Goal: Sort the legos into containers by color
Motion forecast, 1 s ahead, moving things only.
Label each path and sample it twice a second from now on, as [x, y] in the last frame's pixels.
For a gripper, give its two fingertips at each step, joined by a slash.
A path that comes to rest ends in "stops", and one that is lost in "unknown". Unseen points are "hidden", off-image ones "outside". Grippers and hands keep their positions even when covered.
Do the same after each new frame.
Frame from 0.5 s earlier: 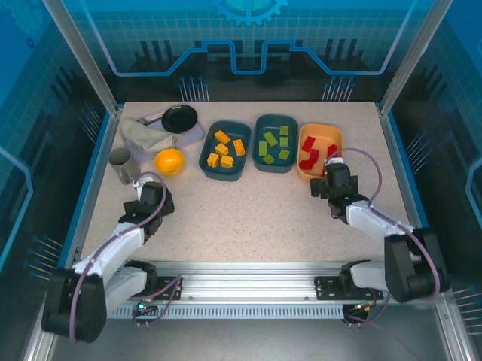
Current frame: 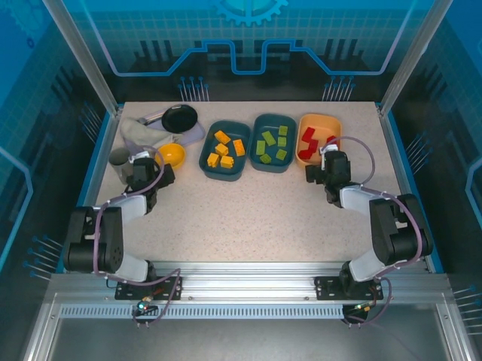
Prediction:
robot's left gripper: [140, 177]/[165, 169] [141, 175]/[166, 167] [150, 174]/[175, 170]

